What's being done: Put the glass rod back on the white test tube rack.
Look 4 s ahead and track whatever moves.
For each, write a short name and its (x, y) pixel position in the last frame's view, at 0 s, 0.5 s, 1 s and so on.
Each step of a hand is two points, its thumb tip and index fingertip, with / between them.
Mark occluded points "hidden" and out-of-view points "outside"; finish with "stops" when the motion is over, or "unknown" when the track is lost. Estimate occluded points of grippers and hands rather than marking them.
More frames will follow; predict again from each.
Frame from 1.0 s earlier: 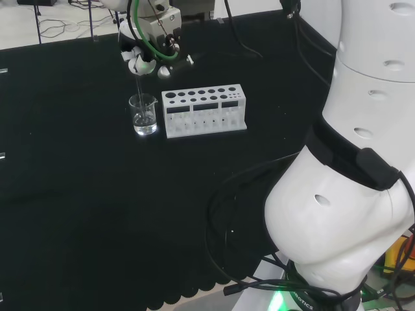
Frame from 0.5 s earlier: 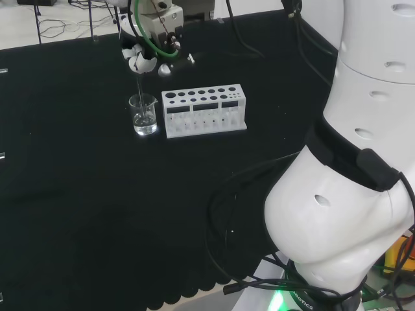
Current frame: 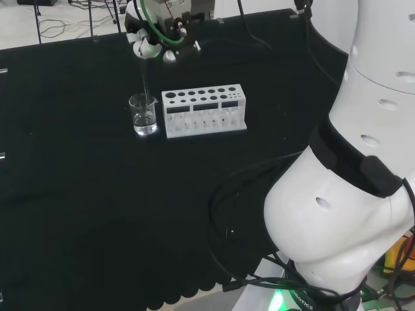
clear glass rod: (145, 79) (152, 69) (173, 62) (189, 57) (188, 61) (187, 66) (189, 68) (191, 75) (192, 83)
five-fingered robot hand: (139, 50)/(147, 52) (147, 38)/(154, 41) (167, 30)/(175, 34) (183, 25)/(191, 29) (182, 31)/(190, 35) (182, 38)/(189, 41) (184, 40)/(192, 43) (186, 47)/(193, 50) (187, 56)/(195, 59)

